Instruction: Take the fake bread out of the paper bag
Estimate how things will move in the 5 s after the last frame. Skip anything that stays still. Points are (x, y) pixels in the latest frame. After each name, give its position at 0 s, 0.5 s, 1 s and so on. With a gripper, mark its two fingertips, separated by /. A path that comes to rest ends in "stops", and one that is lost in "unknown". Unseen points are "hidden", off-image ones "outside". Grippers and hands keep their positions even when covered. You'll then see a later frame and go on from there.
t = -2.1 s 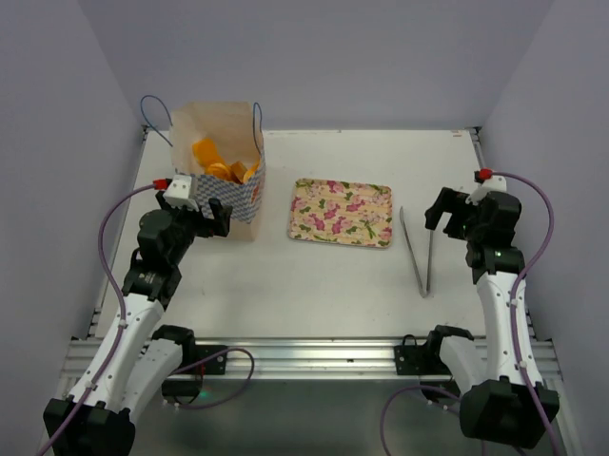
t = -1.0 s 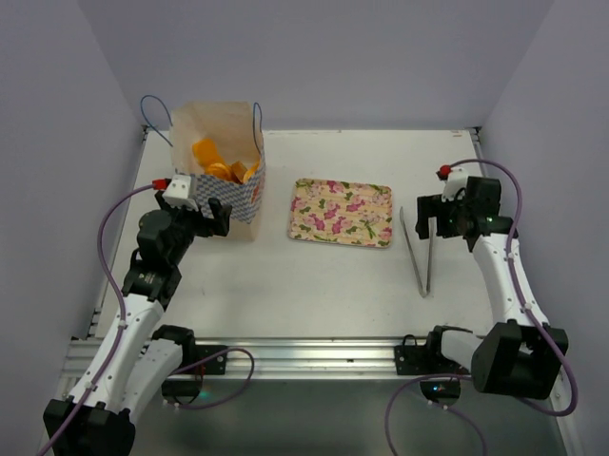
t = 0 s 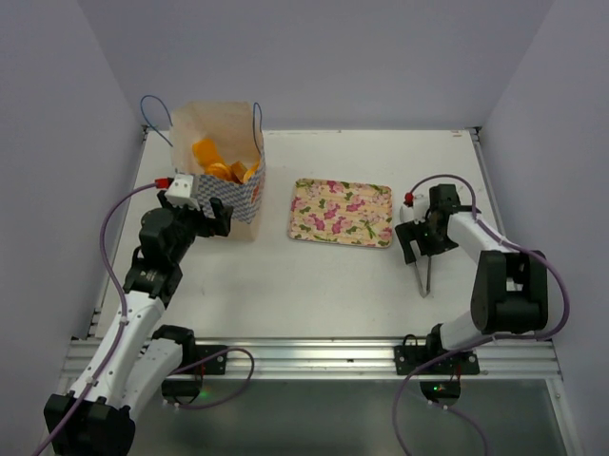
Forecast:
metal tongs: (420, 251) (421, 250) (425, 240) (428, 222) (431, 220) (433, 220) (427, 218) (416, 201) (408, 197) (403, 199) (402, 200)
robot's left gripper: (198, 201)/(231, 206) (199, 201)/(232, 206) (199, 201)/(232, 206) (199, 201)/(232, 206) (199, 201)/(232, 206) (199, 199)/(232, 203) (190, 190)/(224, 194) (179, 172)/(216, 172) (178, 162)/(215, 159) (160, 144)/(193, 137) (156, 142)/(185, 135)
robot's right gripper: (406, 262)/(435, 252) (408, 264)/(432, 257) (421, 252)/(430, 249) (425, 234)/(439, 230) (431, 231)/(439, 229) (431, 233)/(432, 232) (426, 232)/(428, 232) (415, 217)/(420, 214) (406, 212)/(412, 208) stops

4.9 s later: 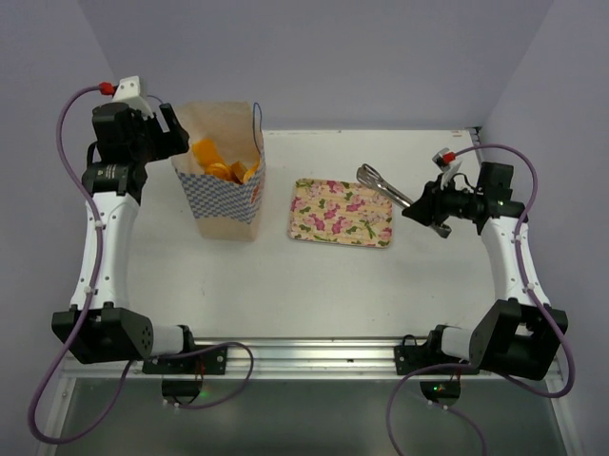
checkered paper bag: (220, 169) (221, 169) (222, 169) (228, 165) (223, 172) (214, 183) (213, 190) (217, 193) stops
metal tongs: (402, 199) (399, 203) (395, 207) (386, 193) (361, 197) (331, 206) (296, 210) (269, 206) (257, 201) (246, 200) (243, 197)
bread slice: (238, 172) (238, 172) (239, 172) (242, 176) (234, 185) (223, 194) (222, 200) (226, 202) (226, 202) hidden hidden
long baguette: (250, 175) (251, 175) (251, 175) (254, 183) (245, 193) (231, 203) (228, 210) (230, 212) stops
ridged bread loaf: (220, 177) (220, 177) (221, 177) (222, 176) (219, 179) (215, 184) (215, 188) stops
round orange bun: hidden hidden hidden (231, 194) (221, 199) (208, 207) stops
orange toast piece: (207, 153) (207, 153) (207, 153) (219, 139) (223, 138) (224, 141) (226, 148) (226, 154) stops
robot's left gripper: (156, 140)/(187, 133) (161, 149)/(184, 143) (180, 153)/(186, 152) (182, 138)/(182, 138) (184, 126)/(184, 126) (198, 150)/(198, 150) (201, 159)/(201, 159) (202, 167)/(202, 167) stops
robot's right gripper: (403, 211)/(408, 207) (400, 213)/(405, 208) (397, 218)/(402, 214) (394, 203)/(398, 196) (382, 201)/(386, 194) (355, 219)/(356, 210) (298, 214)/(299, 203) (279, 219)/(278, 206) (275, 210)/(274, 193) (267, 211)/(264, 193) (257, 211)/(253, 193)

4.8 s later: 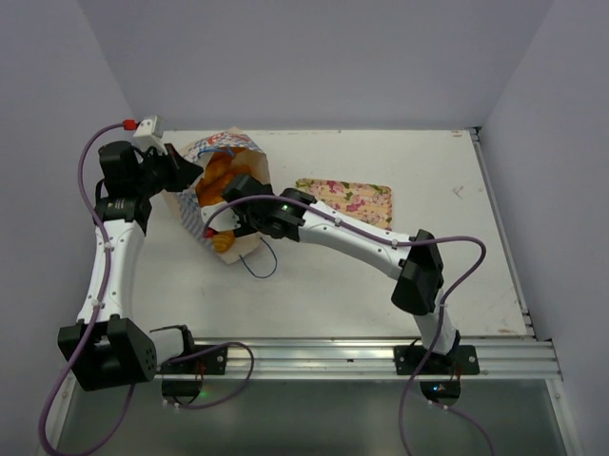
metal tongs: (240, 199) (250, 193) (259, 188) (273, 182) (316, 173) (344, 174) (361, 182) (377, 190) (381, 193) (380, 201) (380, 209)
twisted bread loaf: (216, 173) (215, 173) (214, 174) (215, 178) (257, 162) (287, 157) (309, 162) (331, 166) (338, 166) (339, 174) (337, 183)
long baguette: (231, 213) (230, 216) (228, 220) (231, 209) (230, 208) (228, 210) (225, 212) (222, 215) stops
round orange bun: (207, 209) (203, 210) (200, 211) (203, 207) (201, 206) (199, 206) (197, 206) stops
robot's left gripper: (202, 168)/(202, 168) (202, 169)/(202, 169) (194, 163)/(194, 163) (192, 155)/(192, 155) (192, 154)/(192, 154) (189, 161)/(189, 161) (190, 167)/(190, 167) stops
robot's right gripper: (262, 210)/(258, 192) (256, 210)/(253, 200) (264, 197)/(263, 189) (272, 193)/(272, 184) (329, 187)/(331, 176) (377, 174)/(382, 165) (392, 200)/(399, 199) (383, 194)/(385, 198) (380, 198)/(380, 203) (378, 208)/(378, 212) (377, 215)/(378, 219)

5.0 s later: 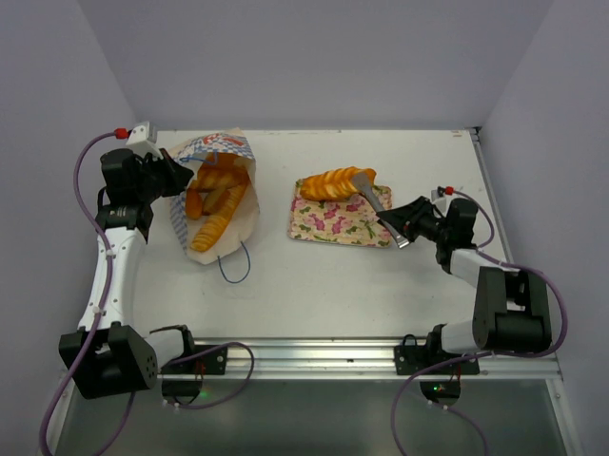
metal tongs: (380, 210) (384, 217) (387, 217) (391, 219) (393, 221) (396, 225) (399, 228) (405, 227) (418, 231) (427, 227) (452, 219)
twisted bread loaf: (337, 184) (342, 192) (342, 194) (343, 195) (343, 193) (345, 196) (346, 199) stops
robot's right gripper: (377, 215)/(378, 219) (381, 219)/(383, 229) (383, 218)/(385, 231) (388, 223)/(391, 235) (390, 231)/(391, 238) (399, 233)/(401, 240) (399, 236)/(402, 245) (407, 234)/(410, 242) (421, 238)/(424, 246) (431, 238)/(433, 242) (456, 233)/(462, 231)

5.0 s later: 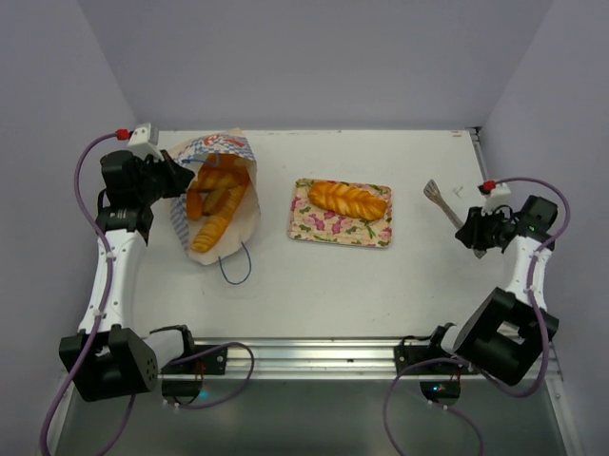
metal tongs: (454, 219) (442, 221) (438, 220) (438, 220) (438, 221) (439, 223) (421, 209) (378, 201) (338, 224) (296, 232) (266, 213)
robot's right gripper: (456, 233)/(462, 232) (443, 248)/(452, 244) (438, 241)/(458, 231) (435, 238)/(454, 226) (435, 238)/(450, 224) (442, 233)/(444, 232) (423, 221)/(425, 220) (381, 218)/(385, 213) (346, 233)/(348, 225) (299, 245)/(300, 233) (273, 218)/(271, 206)

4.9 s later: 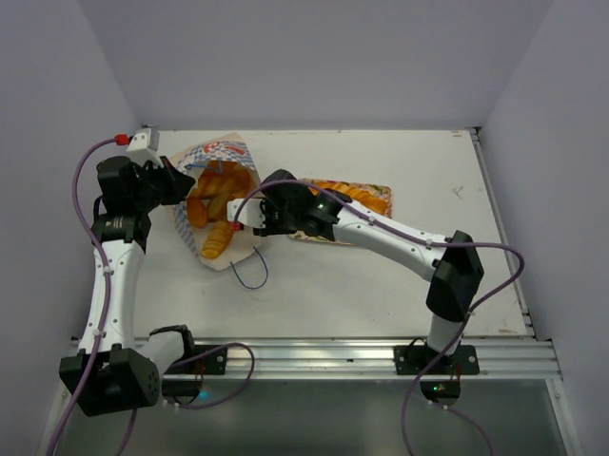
metal tongs: (269, 215) (255, 209) (247, 208) (243, 210) (242, 210) (265, 215) (303, 215) (343, 215) (355, 216) (351, 219) (357, 228)
bread slice: (220, 206) (220, 207) (220, 207) (221, 207) (221, 207) (219, 216) (238, 219) (283, 211) (303, 209) (303, 211) (309, 218)
robot's right gripper: (276, 223)/(275, 211) (268, 212)/(264, 199) (269, 209)/(262, 196) (263, 212)/(256, 200) (260, 210)/(256, 203) (271, 206)/(269, 198) (322, 213)/(321, 202) (375, 216)/(377, 206) (364, 223)/(365, 214) (356, 215)/(356, 207) (364, 231)/(362, 223)

